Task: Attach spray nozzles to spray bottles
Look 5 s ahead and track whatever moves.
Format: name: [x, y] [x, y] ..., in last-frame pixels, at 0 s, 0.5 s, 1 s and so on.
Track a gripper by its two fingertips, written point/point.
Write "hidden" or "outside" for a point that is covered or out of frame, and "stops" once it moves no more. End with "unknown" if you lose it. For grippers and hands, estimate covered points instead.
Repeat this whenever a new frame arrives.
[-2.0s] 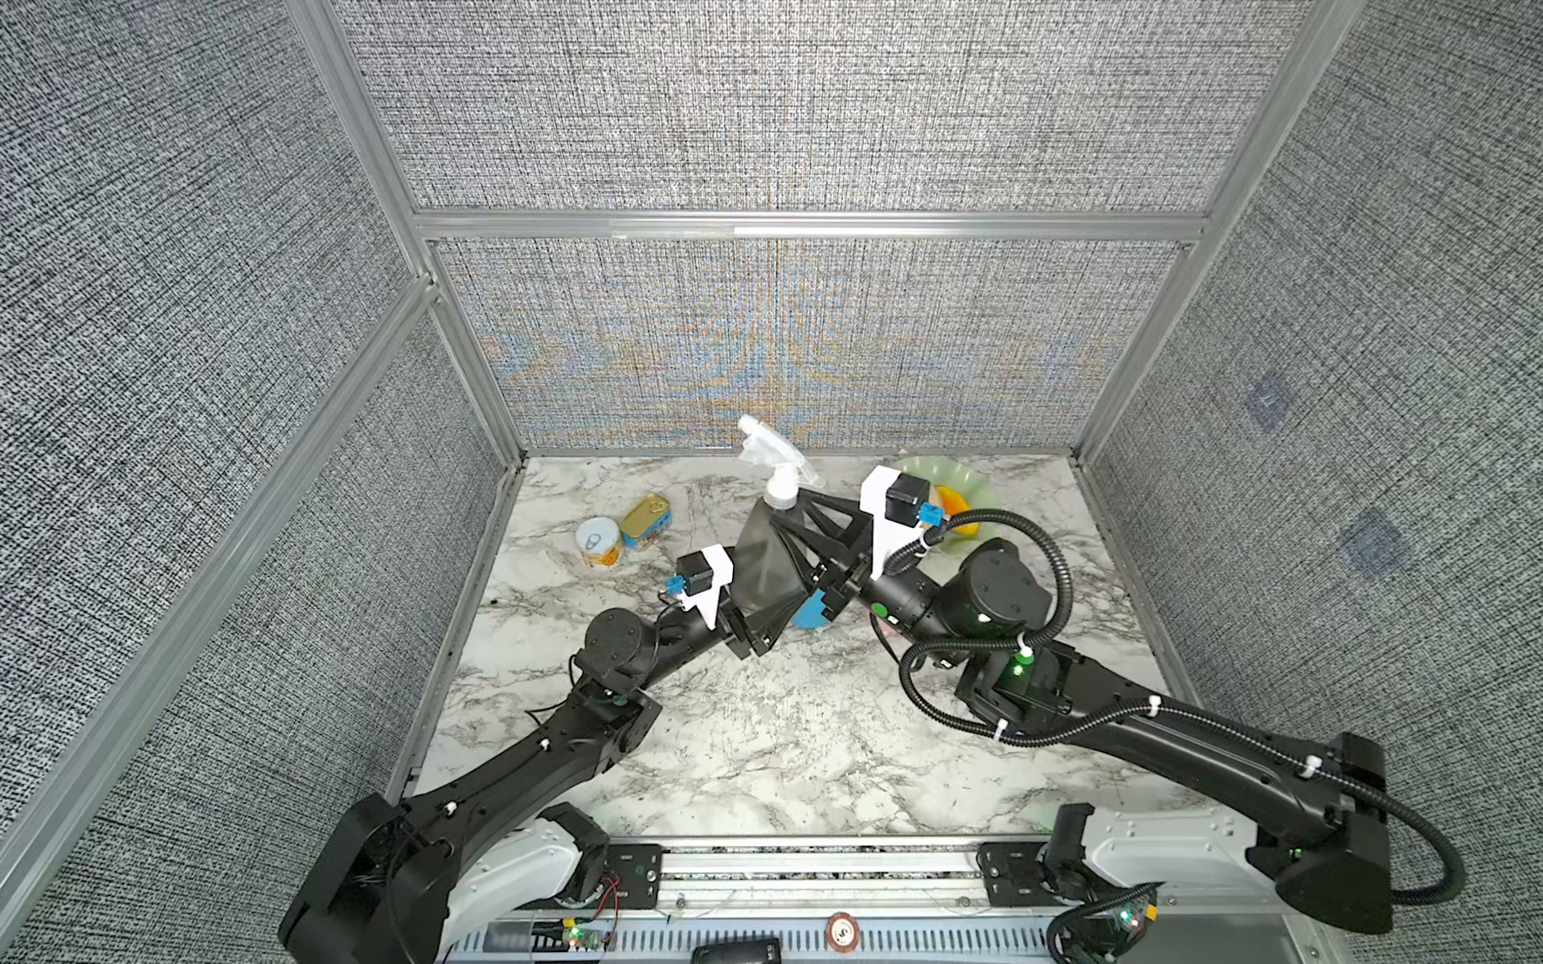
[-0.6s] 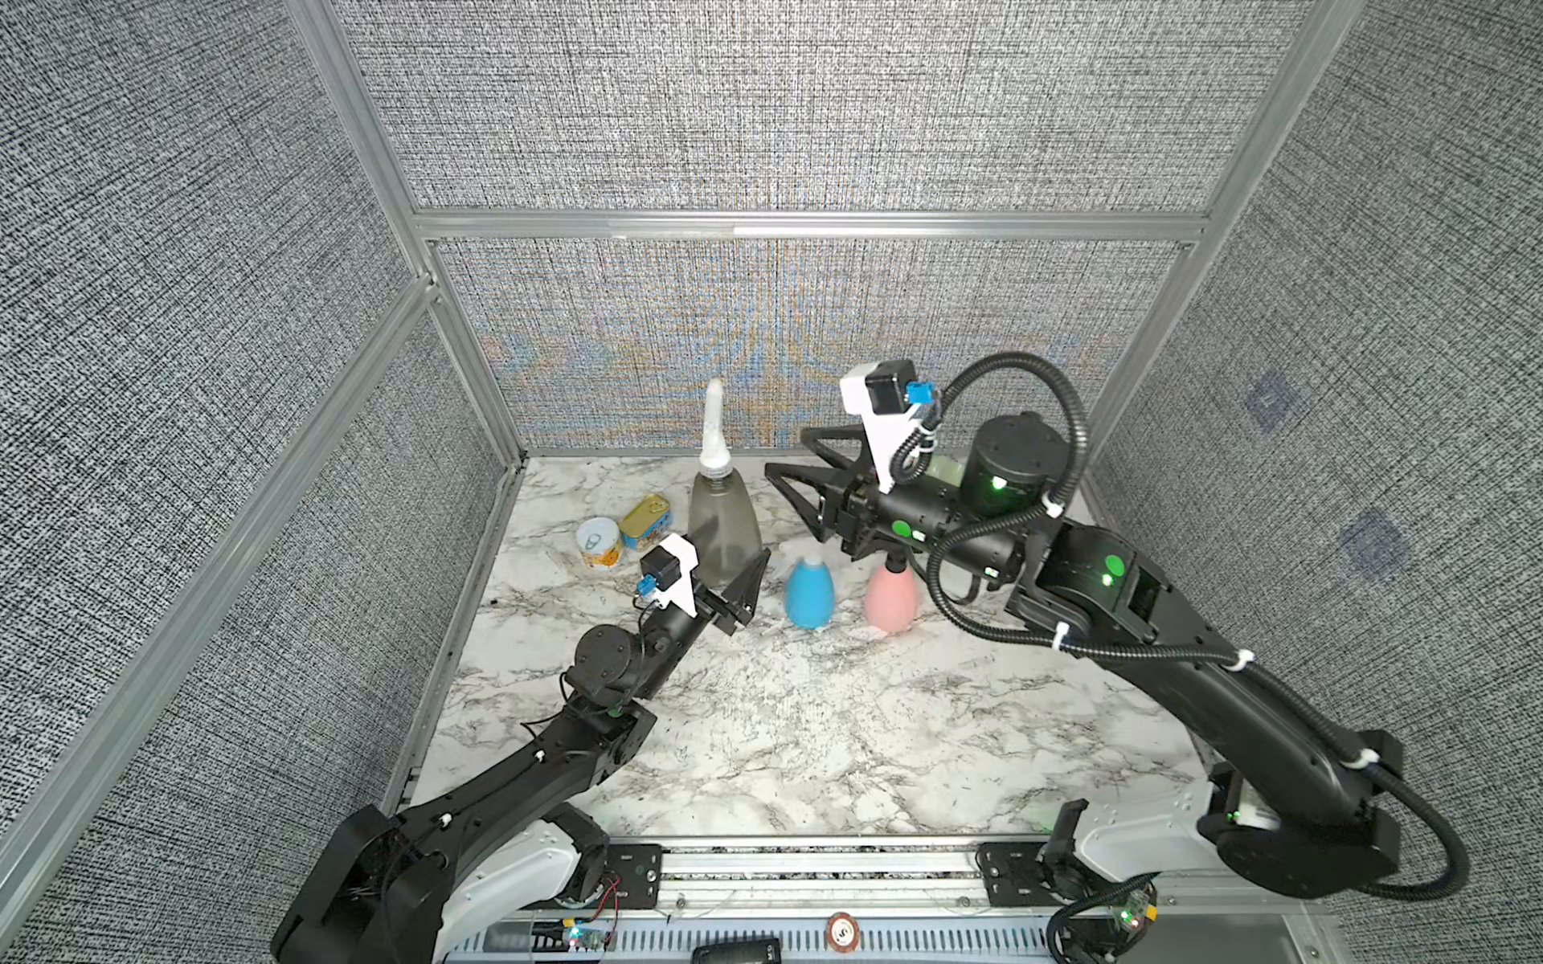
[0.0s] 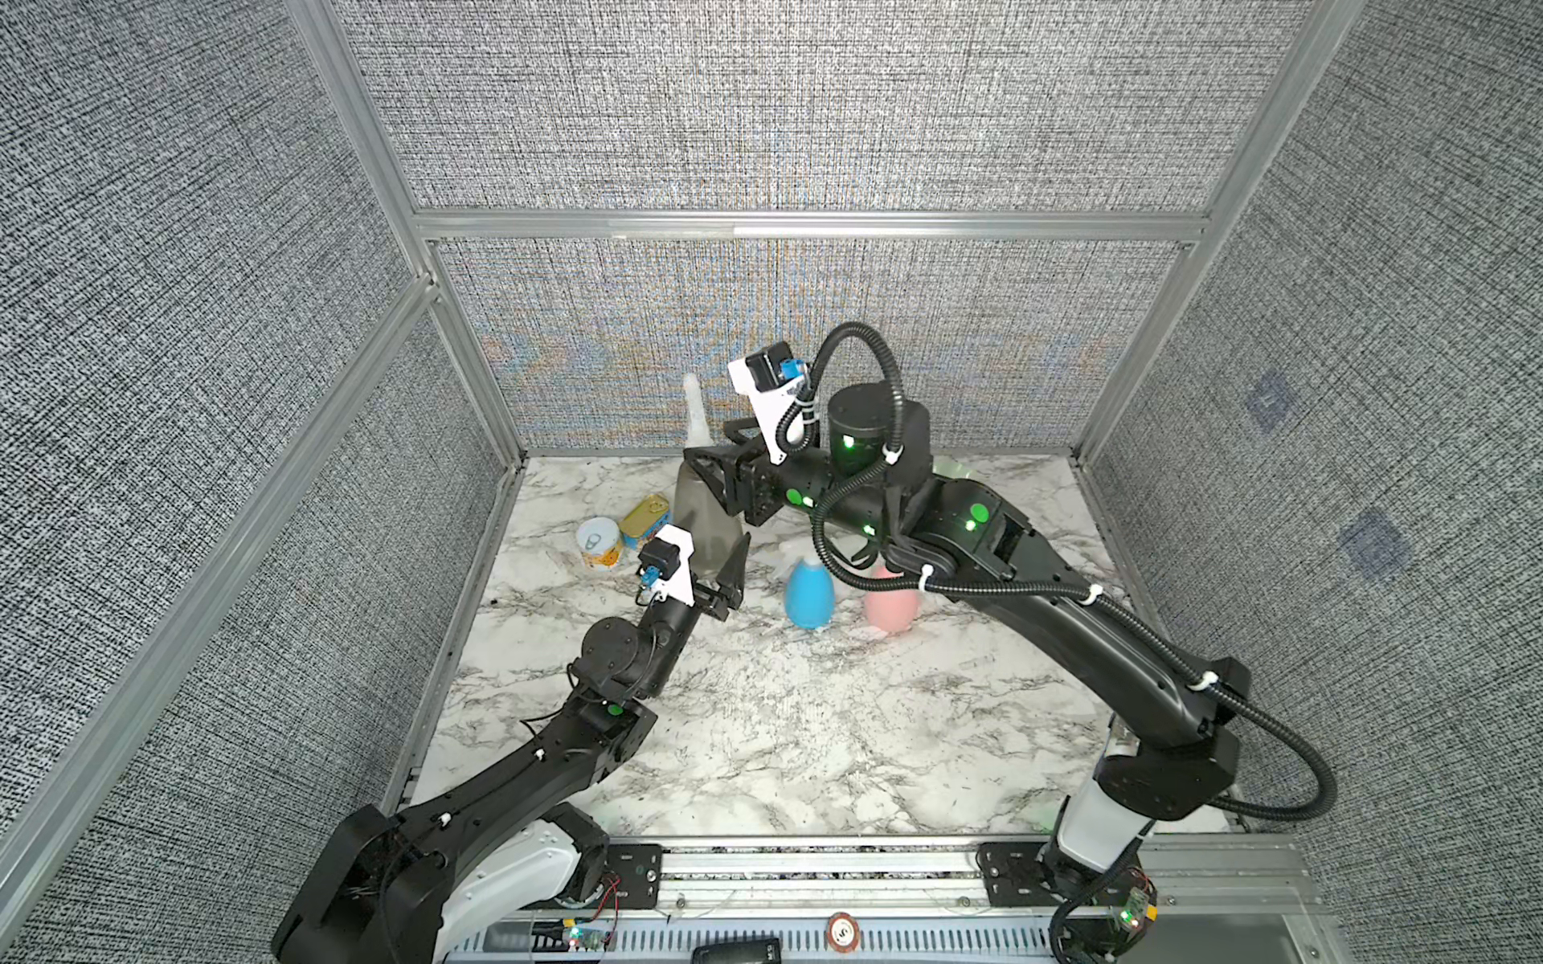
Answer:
smoky gray spray bottle: [706, 523] [706, 523] [706, 525] [718, 535] [746, 551] [758, 558] [747, 541] [723, 532] [722, 530] [752, 540] [769, 549]
white spray nozzle: [697, 422] [694, 422] [692, 420] [709, 429] [743, 445] [753, 451] [748, 431] [713, 429] [695, 433] [731, 438] [752, 443]
robot's left gripper: [696, 514]/[747, 535] [693, 514]/[744, 534] [693, 514]/[744, 534] [706, 524]/[755, 550] [743, 534]/[784, 574] [763, 543]/[798, 585] [743, 517]/[786, 551] [717, 513]/[765, 539] [713, 498]/[764, 526] [754, 507]/[796, 545] [776, 517]/[812, 562]
robot's right gripper: [687, 450]/[725, 426] [675, 429]/[704, 413] [685, 429]/[699, 421] [706, 449]/[718, 441] [743, 472]/[751, 460] [752, 483]/[758, 471] [744, 453]/[760, 448] [710, 468]/[740, 463] [717, 514]/[756, 496] [807, 515]/[838, 471] [774, 511]/[791, 458]

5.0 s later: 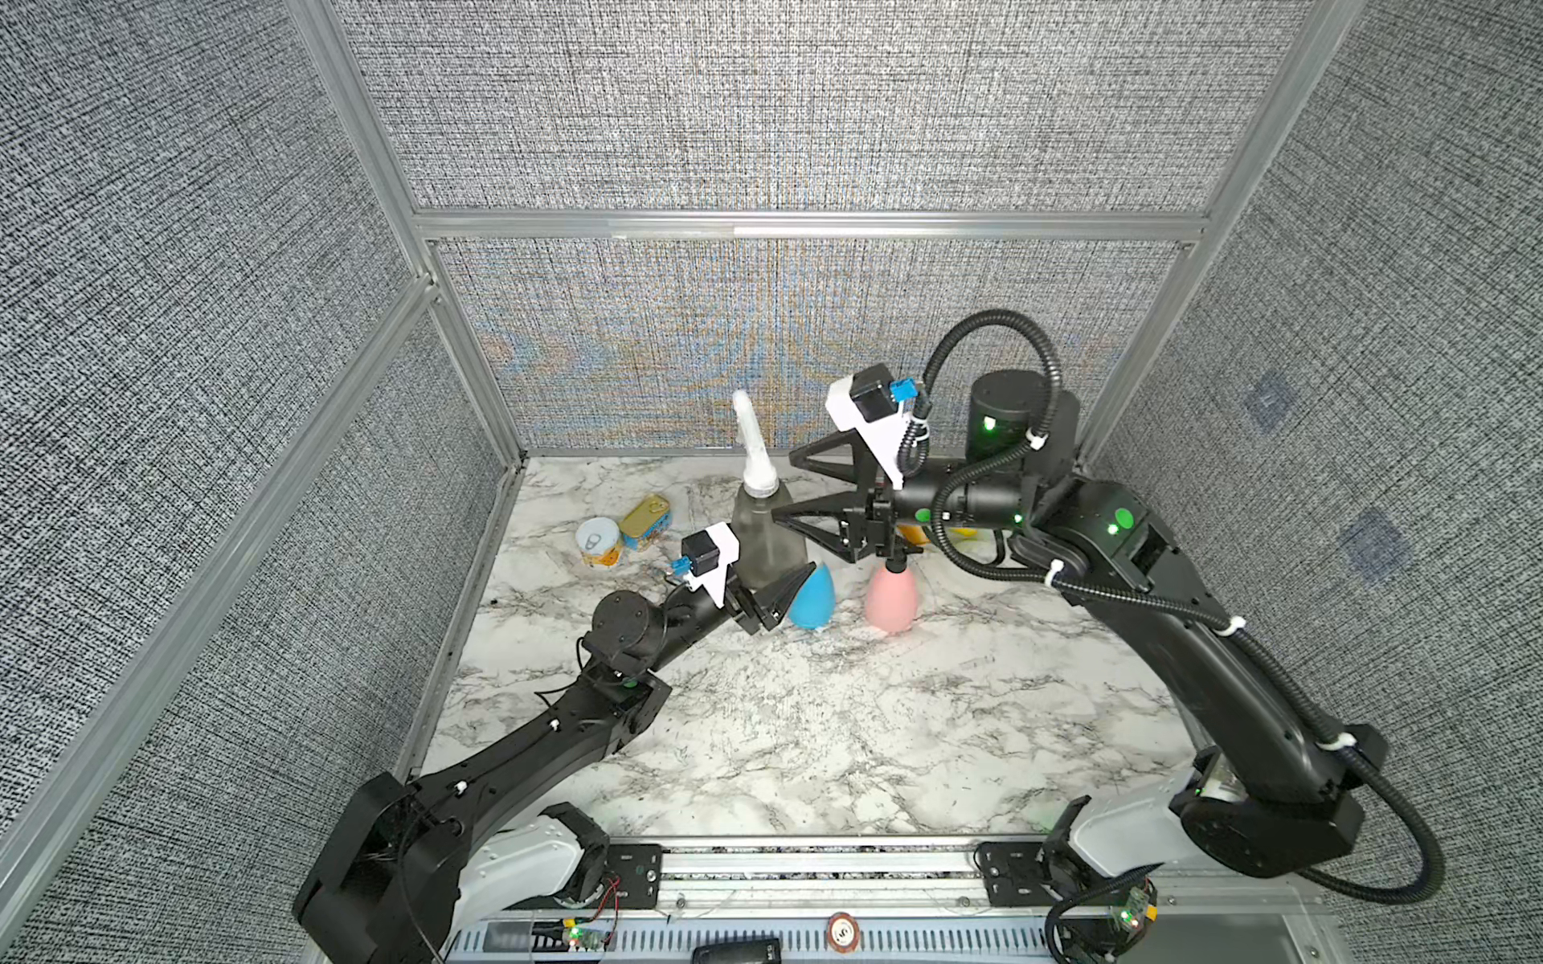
smoky gray spray bottle: [769, 549] [771, 549] [773, 549] [768, 542] [756, 539] [747, 540] [728, 530] [743, 523] [755, 528] stops
robot's left gripper: [776, 517]/[812, 562] [778, 518]/[813, 563] [779, 518]/[814, 563] [778, 519]/[813, 562] [750, 513]/[793, 545] [733, 513]/[779, 541] [730, 501]/[777, 528] [743, 499]/[788, 529] [758, 500]/[800, 534] stops
robot's right gripper: [774, 511]/[791, 458] [758, 494]/[774, 451] [750, 495]/[762, 463] [748, 490]/[755, 473] [728, 475]/[750, 468] [722, 475]/[746, 472] [699, 518]/[738, 506] [769, 533]/[831, 494] [743, 489]/[796, 435] [729, 479]/[768, 445] [732, 463]/[748, 449]

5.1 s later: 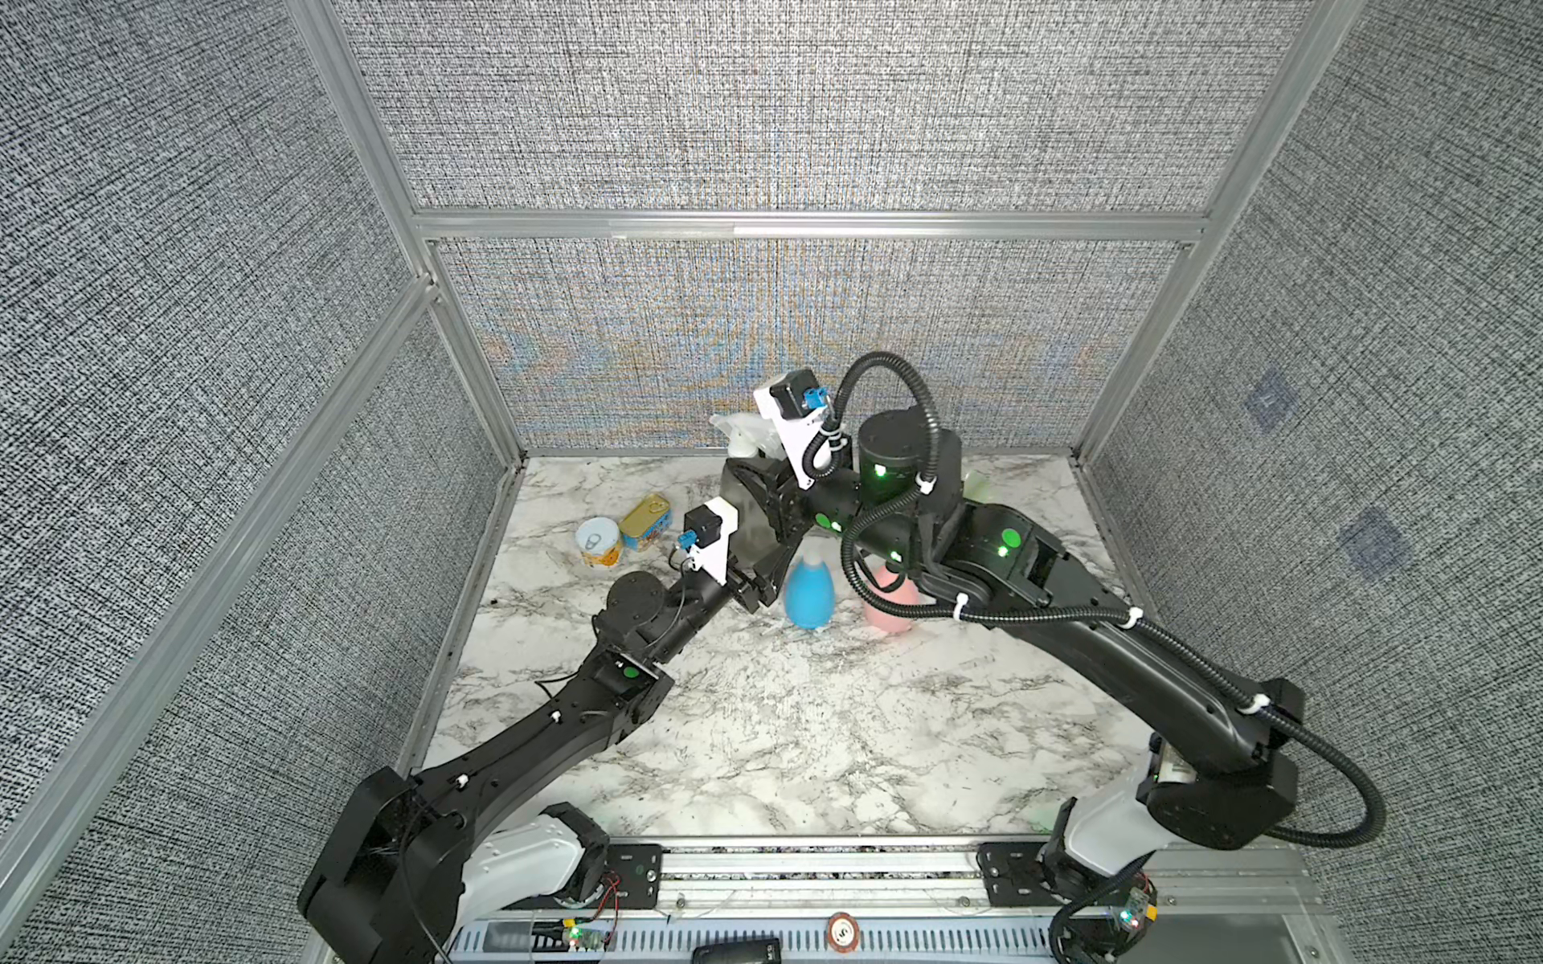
smoky gray spray bottle: [757, 523] [750, 525] [745, 524] [753, 528] [781, 548] [799, 560] [802, 558] [797, 551] [789, 548] [780, 546] [771, 545]
white spray nozzle: [750, 436] [750, 436] [729, 438] [735, 446] [759, 464] [773, 472] [778, 467] [775, 455] [768, 450] [760, 445] [752, 441]
robot's left gripper: [758, 503]/[800, 536] [746, 507]/[790, 535] [737, 500]/[783, 526] [750, 503]/[794, 534] [795, 523]/[826, 568] [814, 536]/[836, 586] [819, 542]/[839, 592] [811, 544]/[834, 590] [773, 528]/[809, 563] [756, 525]/[796, 557] [776, 514]/[812, 555]
robot's right gripper: [730, 463]/[747, 449] [725, 463]/[748, 458] [689, 477]/[745, 464] [756, 532]/[808, 503] [805, 515]/[831, 462] [780, 517]/[797, 470] [780, 504]/[787, 482] [770, 503]/[780, 488] [737, 485]/[760, 478] [725, 487]/[757, 482] [769, 535]/[807, 500]

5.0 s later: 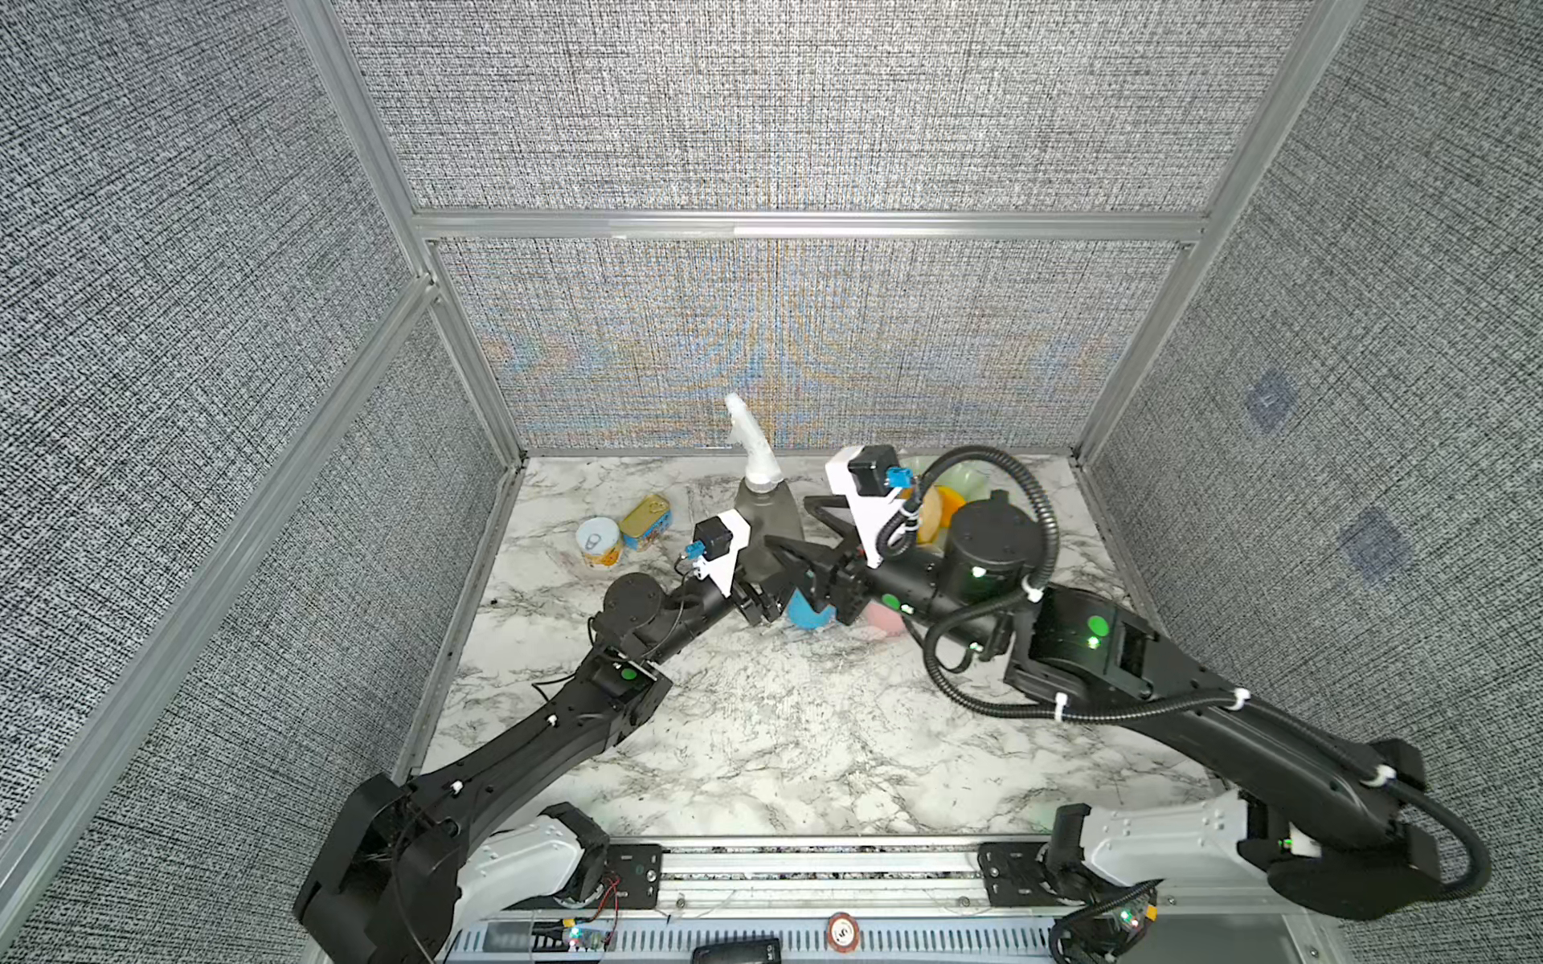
smoky gray spray bottle: [771, 545] [792, 552] [803, 556] [797, 553] [784, 546] [778, 544] [787, 553] [796, 560] [804, 563] [819, 563] [852, 548]
white spray nozzle: [752, 441] [780, 448] [797, 452] [789, 448] [771, 441] [764, 439] [783, 450] [798, 457] [810, 460] [837, 462] [889, 462]
robot's left gripper: [776, 514]/[812, 555] [809, 531]/[834, 579] [819, 538]/[841, 587] [815, 539]/[838, 585] [779, 524]/[815, 559] [767, 522]/[806, 555] [793, 523]/[824, 568] [815, 537]/[837, 588] [826, 544]/[843, 596] [822, 536]/[847, 605] [708, 512]/[772, 549]
robot's right gripper: [769, 535]/[807, 500] [797, 512]/[812, 477] [785, 504]/[794, 479] [779, 498]/[786, 482] [746, 476]/[766, 467] [744, 472]/[769, 466] [773, 552]/[820, 510] [799, 578]/[839, 523] [771, 565]/[801, 518] [784, 564]/[811, 521] [814, 548]/[848, 512]

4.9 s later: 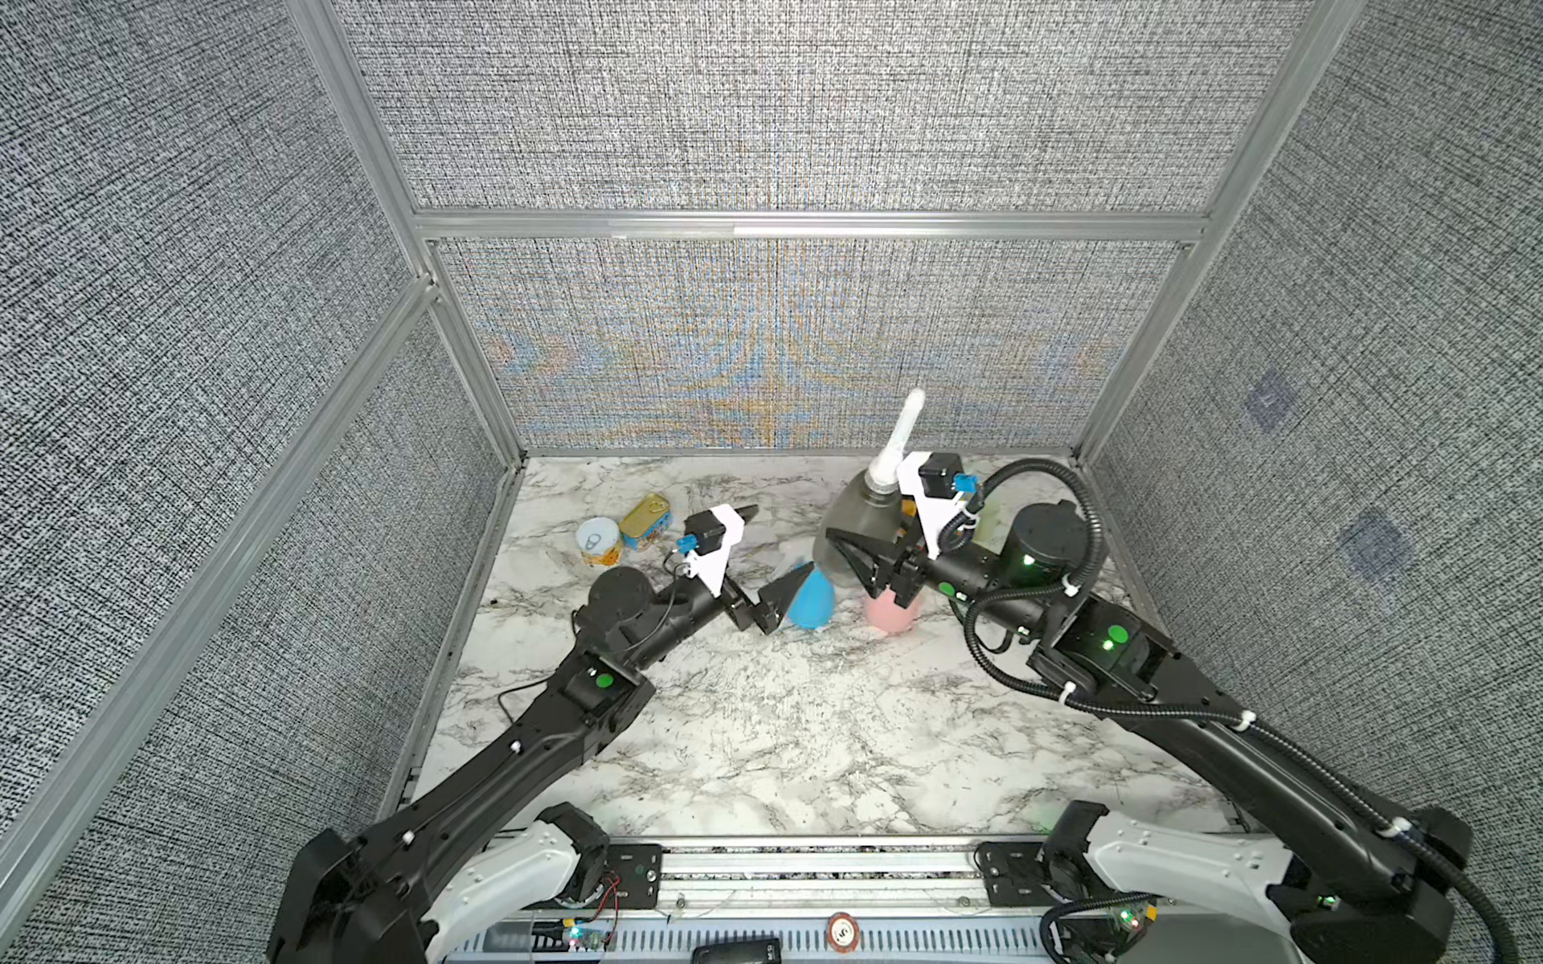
smoky gray spray bottle: [856, 530] [838, 618] [825, 668] stops
white spray nozzle: [897, 441] [859, 543] [838, 605] stops
robot's left gripper: [756, 509]/[809, 562] [595, 559]/[667, 551] [614, 575]/[681, 570] [622, 569]/[688, 568] [621, 563]/[688, 563] [618, 556]/[687, 556] [600, 585]/[673, 585] [546, 615]/[614, 602] [543, 587]/[608, 577] stops
robot's right gripper: [828, 531]/[863, 493] [784, 633]/[815, 595] [805, 655]/[839, 630] [796, 655]/[837, 630] [800, 667]/[849, 636] [828, 663]/[881, 633] [903, 588]/[975, 576] [1011, 557]/[1083, 566] [997, 590]/[1062, 593] [1014, 573]/[1076, 588] [1013, 577]/[1074, 591]

